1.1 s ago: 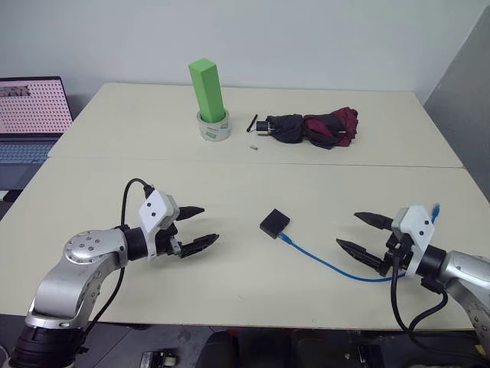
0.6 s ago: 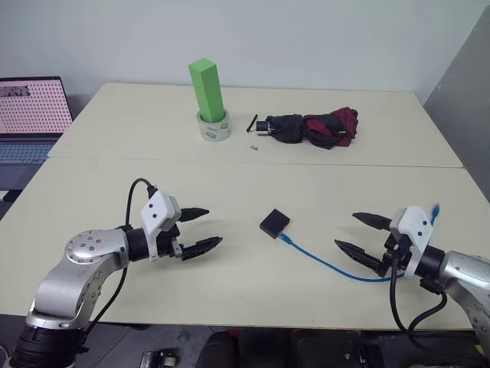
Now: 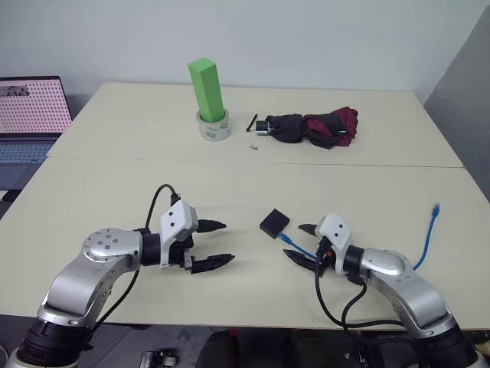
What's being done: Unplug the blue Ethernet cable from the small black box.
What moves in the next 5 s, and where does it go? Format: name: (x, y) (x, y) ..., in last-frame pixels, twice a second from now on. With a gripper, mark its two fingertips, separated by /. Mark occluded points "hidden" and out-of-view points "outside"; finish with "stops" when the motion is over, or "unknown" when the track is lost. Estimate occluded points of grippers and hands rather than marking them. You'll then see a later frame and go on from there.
small black box: (275, 223) (275, 223) (269, 222) (261, 222) (253, 221) (255, 223) stops
blue Ethernet cable: (372, 259) (372, 259) (370, 254) (368, 248) (366, 242) (367, 244) (367, 246) (367, 246) (367, 248) (367, 250) (379, 246)
left gripper: (227, 225)/(235, 256) (228, 223)/(237, 253) (237, 221)/(244, 244) (248, 219)/(251, 234) (258, 217)/(258, 225) (259, 220)/(259, 227) (260, 224)/(259, 230) stops
right gripper: (298, 226)/(283, 250) (286, 231)/(280, 240) (281, 229)/(278, 236) (277, 225)/(276, 232) (273, 220)/(274, 228) (279, 218)/(277, 232) (286, 217)/(282, 238) (283, 222)/(279, 239) (278, 227)/(275, 239) (274, 231)/(272, 239) (289, 220)/(288, 226)

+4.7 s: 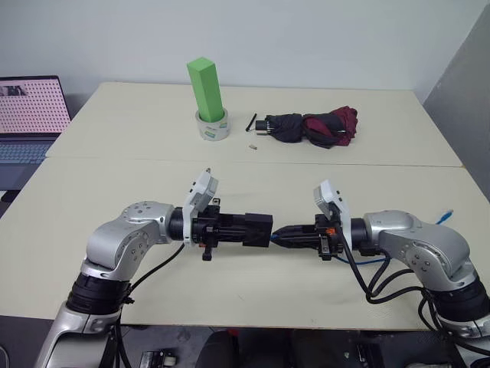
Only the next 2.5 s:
small black box: (257, 230) (253, 225) (250, 220) (217, 192) (190, 180) (185, 183)
blue Ethernet cable: (367, 250) (387, 244) (406, 238) (414, 236) stops
left gripper: (262, 228)/(261, 234) (257, 222)/(258, 230) (252, 216)/(254, 226) (217, 189)/(224, 196) (185, 175)/(200, 178) (176, 189)/(197, 197)
right gripper: (273, 233)/(271, 240) (300, 211)/(299, 217) (328, 190)/(327, 193) (319, 180)/(310, 199) (301, 184)/(287, 213) (308, 190)/(292, 218)

